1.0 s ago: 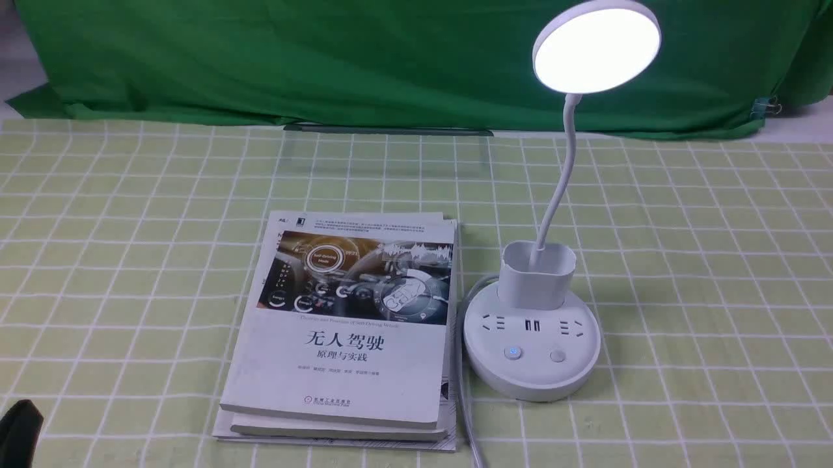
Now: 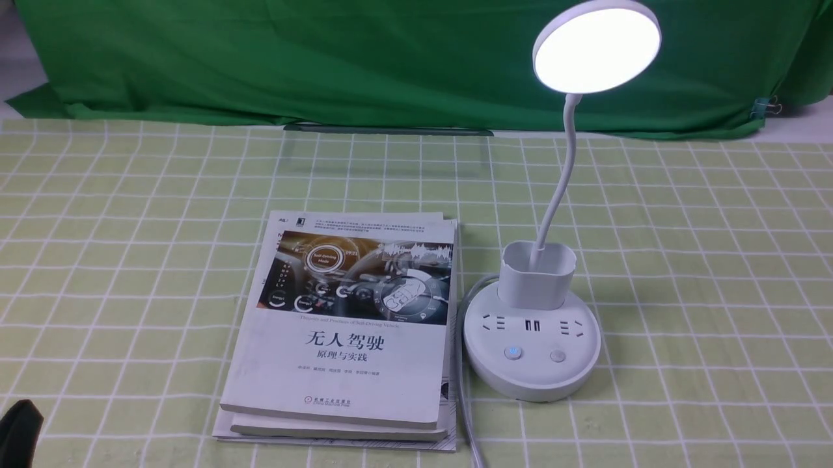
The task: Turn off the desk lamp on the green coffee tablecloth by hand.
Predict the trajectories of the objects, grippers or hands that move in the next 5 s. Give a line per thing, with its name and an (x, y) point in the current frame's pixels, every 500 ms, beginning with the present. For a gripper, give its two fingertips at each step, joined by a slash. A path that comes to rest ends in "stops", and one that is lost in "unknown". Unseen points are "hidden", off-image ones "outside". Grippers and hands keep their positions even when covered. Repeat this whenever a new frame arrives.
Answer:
robot's right gripper: outside outside outside (771, 355)/(776, 354) (556, 322)/(559, 320) (538, 317)/(541, 316) (533, 312)/(537, 311) (536, 323)/(540, 322) (536, 317)/(540, 316) (535, 328)/(539, 326) (538, 306)/(542, 304)

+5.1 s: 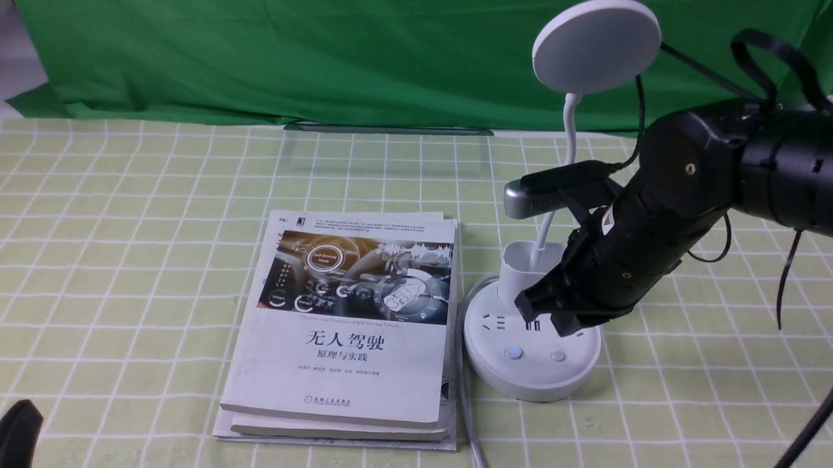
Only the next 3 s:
robot's right gripper: (541, 297)/(545, 295) (664, 385)/(669, 383) (724, 342)/(728, 339) outside outside stops

